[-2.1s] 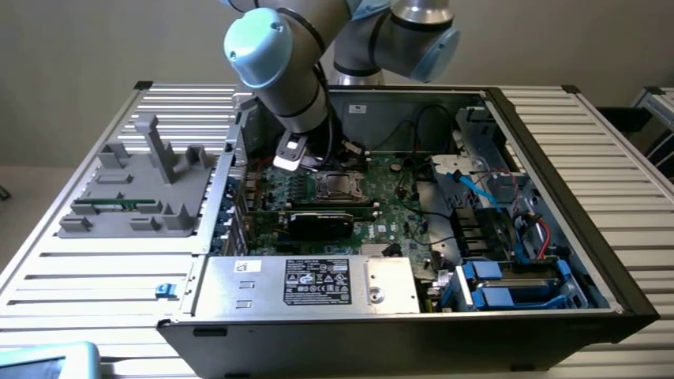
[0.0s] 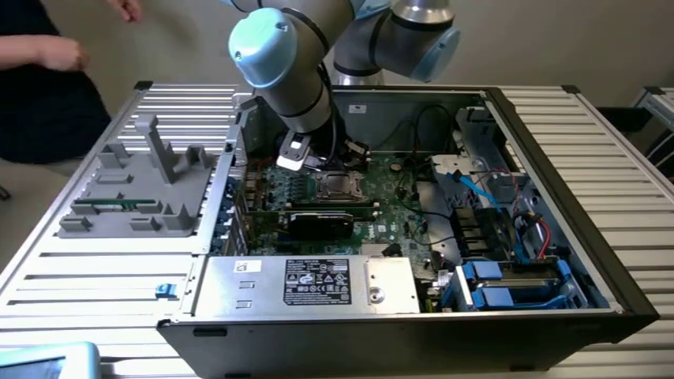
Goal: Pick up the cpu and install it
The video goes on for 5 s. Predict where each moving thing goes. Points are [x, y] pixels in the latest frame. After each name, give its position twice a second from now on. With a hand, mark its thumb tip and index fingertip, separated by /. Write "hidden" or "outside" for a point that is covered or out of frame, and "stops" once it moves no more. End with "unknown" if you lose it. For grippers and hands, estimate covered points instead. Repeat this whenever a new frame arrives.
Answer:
hand on the left: [85, 51]/[85, 59] [177, 27]/[178, 36] outside outside outside outside outside outside outside outside outside
hand on the right: [127, 19]/[138, 21] [264, 46]/[274, 50] [374, 53]/[386, 57] [467, 46]/[481, 49] outside outside outside outside outside outside outside

